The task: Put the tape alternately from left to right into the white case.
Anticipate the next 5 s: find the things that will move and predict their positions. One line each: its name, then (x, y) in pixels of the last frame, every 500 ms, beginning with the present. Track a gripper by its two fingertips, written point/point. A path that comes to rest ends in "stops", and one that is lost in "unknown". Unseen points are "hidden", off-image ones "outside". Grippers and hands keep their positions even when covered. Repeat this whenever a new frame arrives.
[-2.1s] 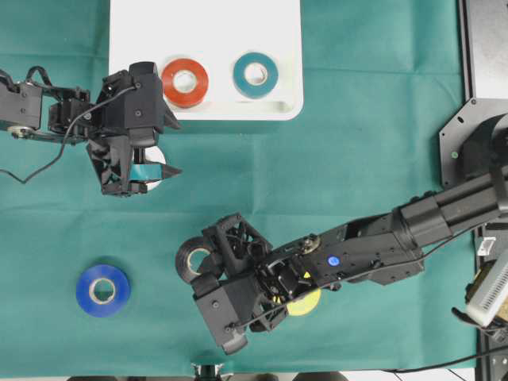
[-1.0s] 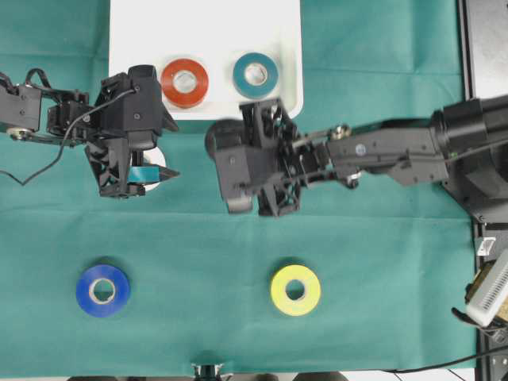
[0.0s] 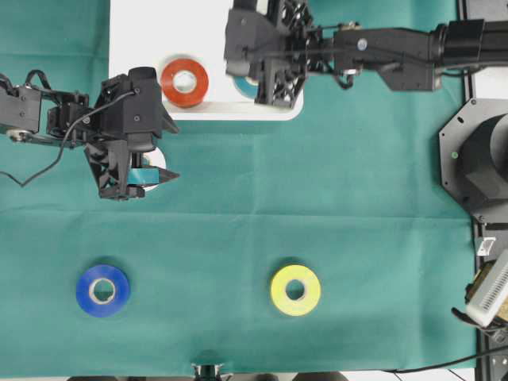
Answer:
black tape roll: hidden (256, 16) (257, 15) (252, 28) stops
robot's left gripper: (178, 127)/(177, 179) (177, 127)/(177, 179) (177, 127)/(177, 179) (177, 127)/(177, 179) (178, 127)/(177, 179) (178, 127)/(177, 179) (177, 128)/(177, 179) (172, 136)/(170, 188) (142, 151)/(137, 202) (139, 153)/(134, 203) (140, 164)/(135, 212)
robot's right gripper: (243, 56)/(245, 50) (251, 35)/(253, 29) (253, 32)/(255, 25) (246, 52)/(262, 6) (247, 80)/(258, 32) (251, 134)/(253, 84) (255, 167)/(252, 117) stops

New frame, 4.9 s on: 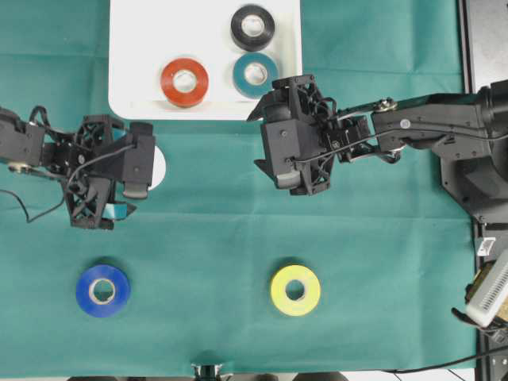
white tape roll: (141, 166) (141, 166) (139, 169) (138, 172) (137, 177) (138, 154) (143, 109) (144, 82) (146, 75) (149, 81) (149, 83)
robot's left gripper: (139, 162)/(134, 210) (143, 165)/(138, 213) (141, 182)/(140, 196) (142, 182)/(140, 196) (139, 191)/(137, 205) (140, 172)/(138, 187) (146, 123)/(146, 137) (147, 87)/(148, 102) (151, 85)/(152, 99) (150, 66)/(155, 117) (150, 65)/(155, 117)

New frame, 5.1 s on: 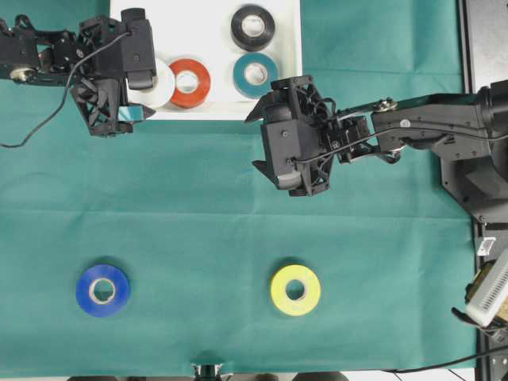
robot's left gripper: (150, 65)/(155, 117) (154, 81)/(156, 134) (159, 116)/(154, 170) (150, 143)/(145, 196) (149, 152)/(143, 205) stops
robot's right gripper: (255, 168)/(251, 119) (255, 168)/(251, 119) (255, 168)/(251, 118) (255, 169)/(251, 119) (256, 169)/(252, 119) (258, 178)/(253, 129) (265, 221)/(253, 172) (287, 262)/(267, 217) (304, 292)/(281, 248) (298, 291)/(279, 248) (289, 294)/(271, 253)

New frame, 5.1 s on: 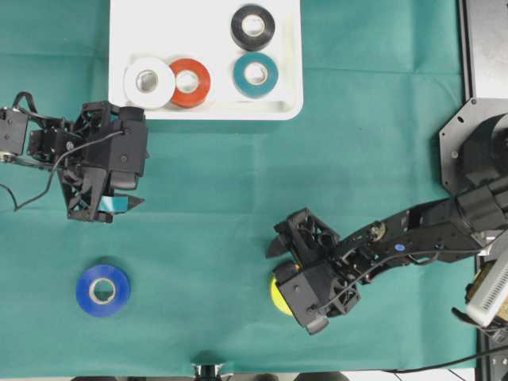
yellow tape roll: (295, 290) (290, 291) (281, 287) (263, 262) (234, 189) (214, 124) (206, 70) (205, 33) (203, 25) (202, 26) (205, 29)
robot's right gripper: (288, 290)/(273, 257) (282, 278)/(280, 273) (278, 280)/(275, 274) (260, 257)/(258, 251) (230, 177)/(229, 170) (212, 111)/(212, 105) (204, 55)/(205, 48) (206, 17)/(207, 11) (206, 9)/(208, 3) (207, 31)/outside (213, 50)/(222, 5)

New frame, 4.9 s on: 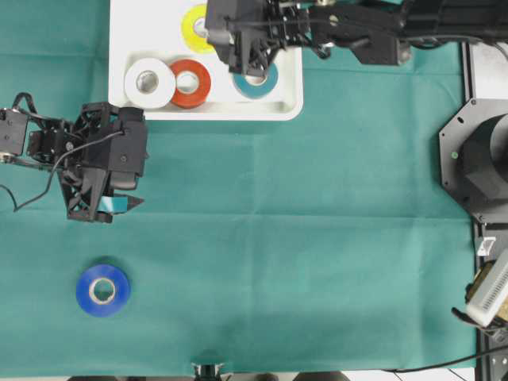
blue tape roll: (103, 291) (103, 291) (103, 291) (103, 291) (103, 291) (103, 291) (103, 291) (104, 286) (105, 288) (112, 281) (128, 253)
robot's left gripper: (147, 152)/(141, 205) (147, 152)/(141, 205) (147, 152)/(141, 205) (147, 155)/(139, 209) (137, 209)/(117, 263) (123, 241)/(99, 295) (124, 241)/(102, 291) (124, 245)/(107, 286) (118, 261)/(112, 274) (121, 273)/(114, 287) (135, 242)/(130, 256)
robot's right gripper: (212, 40)/outside (225, 90)/(230, 43) (237, 147)/(234, 102) (243, 163)/(237, 117) stops

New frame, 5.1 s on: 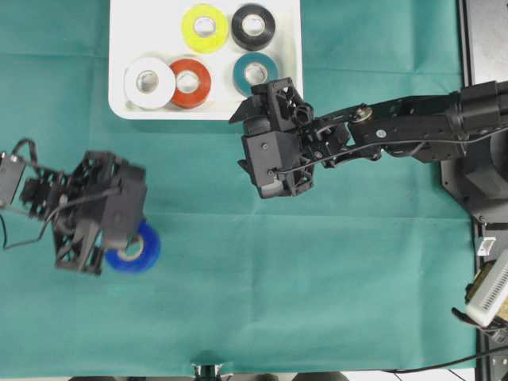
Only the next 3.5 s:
blue tape roll: (132, 246) (144, 188) (153, 131) (152, 83) (149, 41) (152, 33) (156, 32) (158, 31)
robot's left gripper: (141, 225)/(138, 239) (156, 160)/(155, 174) (155, 106)/(158, 119) (154, 45)/(159, 58) (142, 11)/(148, 22) outside/(156, 38) (140, 1)/(160, 50) (162, 52)/(170, 107)

